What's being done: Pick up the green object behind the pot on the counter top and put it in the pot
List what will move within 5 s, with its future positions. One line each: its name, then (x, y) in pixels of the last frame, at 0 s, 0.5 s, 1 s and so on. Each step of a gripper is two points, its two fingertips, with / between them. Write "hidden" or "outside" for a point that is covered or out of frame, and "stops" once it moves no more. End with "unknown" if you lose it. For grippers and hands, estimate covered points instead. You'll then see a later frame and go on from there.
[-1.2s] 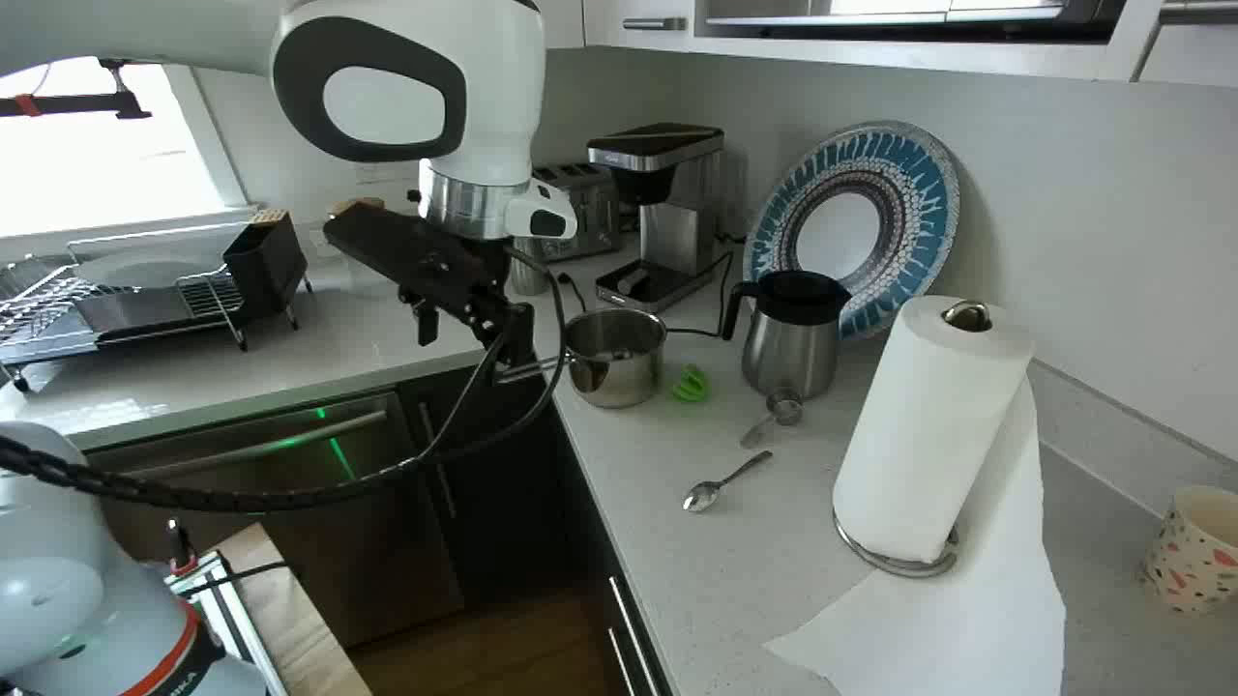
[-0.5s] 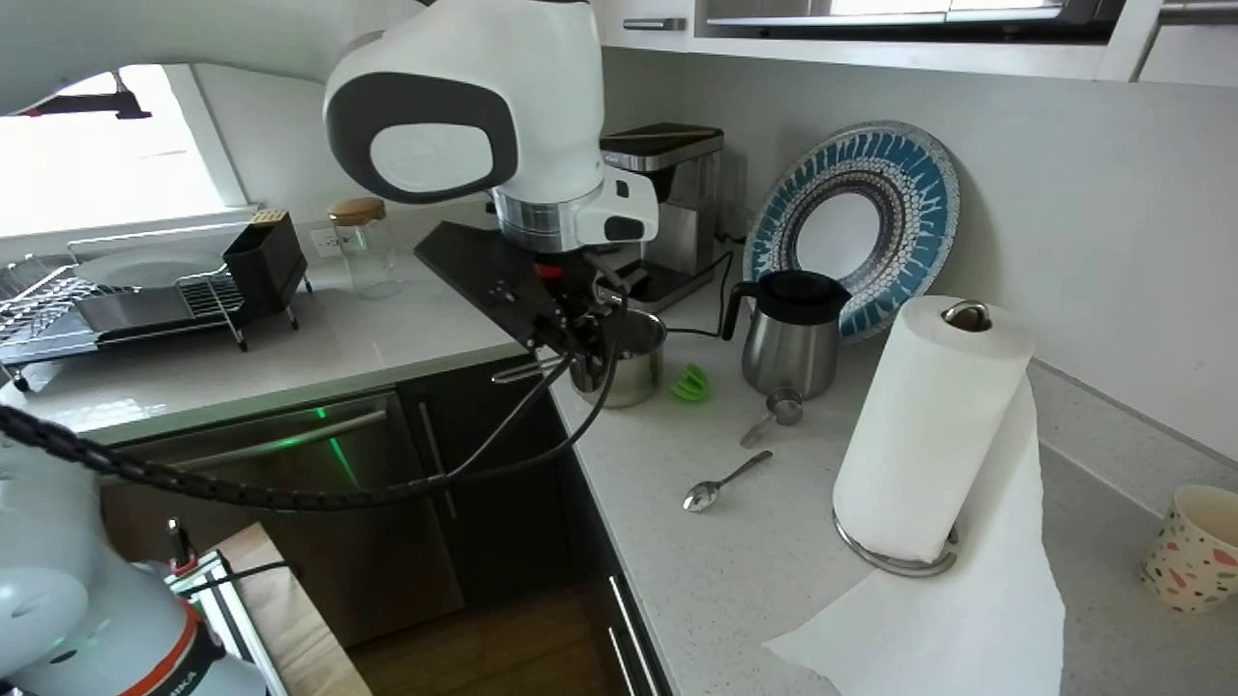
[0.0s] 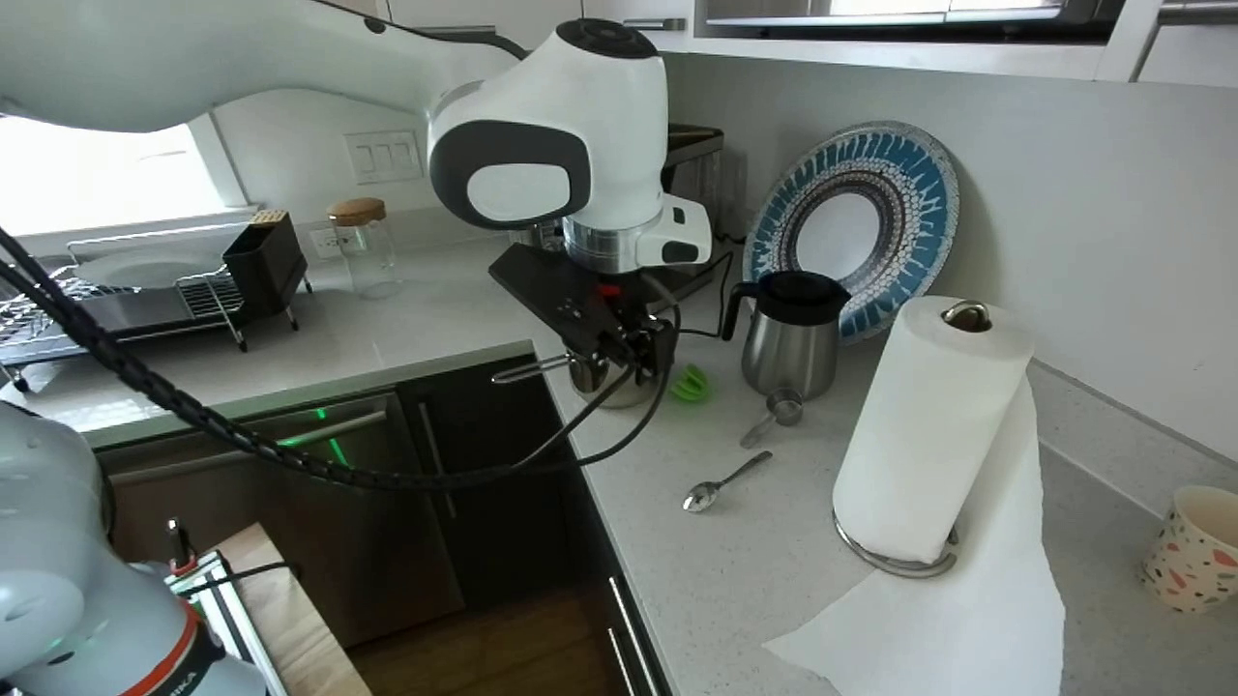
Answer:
small green plastic object: (691, 385) (691, 385) (691, 385) (691, 385) (690, 385) (687, 381) (685, 371) (694, 340) (663, 333) (632, 327) (606, 321)
gripper: (643, 382)/(592, 342) (689, 379)/(649, 336) (700, 404)/(680, 356) (694, 395)/(682, 345) (697, 392)/(706, 349) (697, 380)/(703, 366) (693, 370)/(694, 367) (704, 335)/(705, 332) (677, 303)/(678, 300) (646, 294)/(646, 291) (612, 317)/(612, 309)

